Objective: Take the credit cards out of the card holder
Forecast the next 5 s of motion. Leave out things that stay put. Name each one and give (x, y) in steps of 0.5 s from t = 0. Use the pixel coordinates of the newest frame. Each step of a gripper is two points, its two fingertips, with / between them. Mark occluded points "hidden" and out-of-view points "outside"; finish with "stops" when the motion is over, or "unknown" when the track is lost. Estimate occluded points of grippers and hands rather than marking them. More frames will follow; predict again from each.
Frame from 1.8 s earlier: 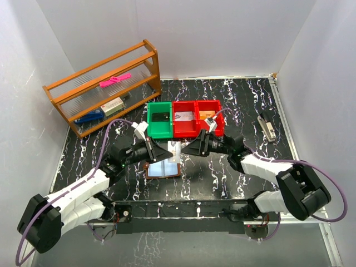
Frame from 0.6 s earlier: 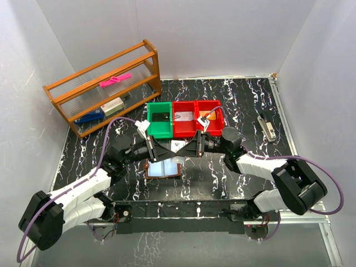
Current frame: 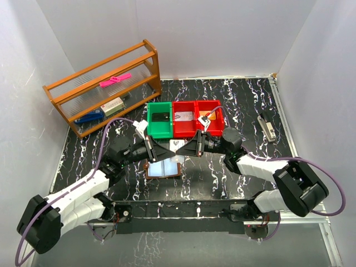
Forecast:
white credit card: (177, 151) (182, 128) hidden hidden hidden hidden hidden (180, 117) stops
robot's left gripper: (174, 153)/(175, 153) (155, 153)/(168, 149) (139, 165)/(157, 160) (136, 167)/(154, 162) (134, 166)/(153, 161) (133, 166)/(152, 161) (133, 166)/(152, 161) (137, 167)/(156, 163) (143, 170)/(158, 166) (151, 169)/(159, 168) (154, 174)/(159, 173)
robot's right gripper: (176, 151)/(176, 151) (180, 129)/(181, 129) (182, 121)/(183, 120) (186, 119)/(186, 117) (185, 114)/(185, 113) (183, 115)/(183, 113) (181, 119)/(183, 108) (172, 109)/(181, 102) (172, 163)/(178, 163) (172, 165)/(177, 165) (168, 165)/(171, 166)

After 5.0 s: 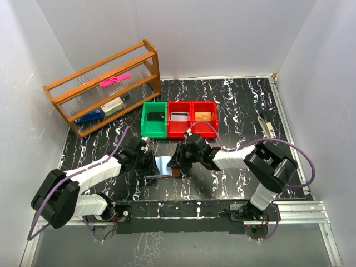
robot's left gripper: (154, 173)/(159, 173) (154, 174)/(159, 173) (152, 174)/(157, 173) (152, 174)/(157, 173) (151, 174)/(156, 173) (146, 169)/(156, 167) (150, 173)/(155, 172) (143, 173)/(155, 171) (152, 165)/(161, 163) (150, 171)/(160, 168) (149, 173)/(160, 170)
robot's right gripper: (167, 165)/(171, 166) (164, 164)/(168, 165) (168, 163)/(176, 164) (166, 164)/(173, 165) (166, 164)/(174, 165) (168, 165)/(175, 167) (165, 167)/(166, 167) (175, 162)/(177, 162) (178, 168)/(180, 168) (176, 169)/(177, 169) (173, 169)/(175, 169)

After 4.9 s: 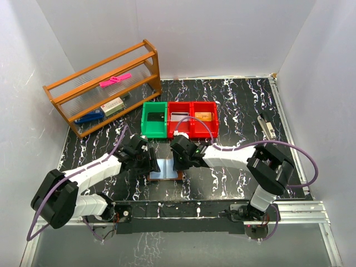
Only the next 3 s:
robot's left gripper: (149, 173)/(159, 170) (154, 173)/(157, 172) (155, 170)/(156, 170) (146, 167)/(162, 166) (125, 146)/(146, 141) (105, 132)/(126, 123) (96, 129)/(118, 119)
robot's right gripper: (174, 169)/(175, 169) (173, 170)/(174, 170) (176, 168)/(178, 167) (176, 159)/(186, 159) (204, 126)/(223, 129) (221, 107)/(245, 109) (223, 105)/(246, 107)

